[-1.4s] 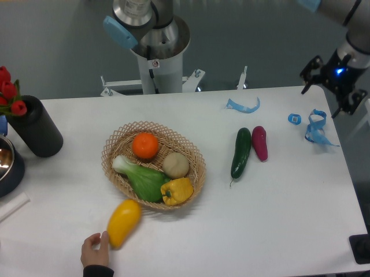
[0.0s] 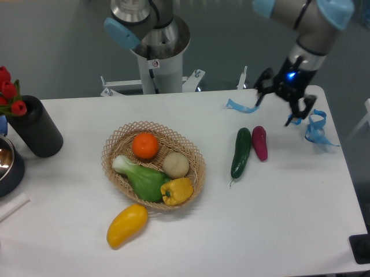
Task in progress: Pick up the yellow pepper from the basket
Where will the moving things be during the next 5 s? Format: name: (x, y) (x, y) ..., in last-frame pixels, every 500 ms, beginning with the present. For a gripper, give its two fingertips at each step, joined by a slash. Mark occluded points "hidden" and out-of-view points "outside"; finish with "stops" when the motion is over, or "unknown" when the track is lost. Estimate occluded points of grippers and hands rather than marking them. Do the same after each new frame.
yellow bell pepper: (177, 191) (177, 191) (177, 191) (177, 191) (176, 191) (175, 191) (174, 191) (180, 191) (195, 192) (249, 181) (278, 170)
gripper: (285, 123)/(258, 106) (238, 149)/(213, 128) (206, 177)/(183, 154) (191, 192)/(169, 169) (187, 198)/(166, 175) (185, 205)/(163, 182) (175, 200)/(165, 189) (174, 198)/(167, 191) (196, 200)/(184, 191) (258, 190)/(245, 184) (284, 179)/(272, 174)

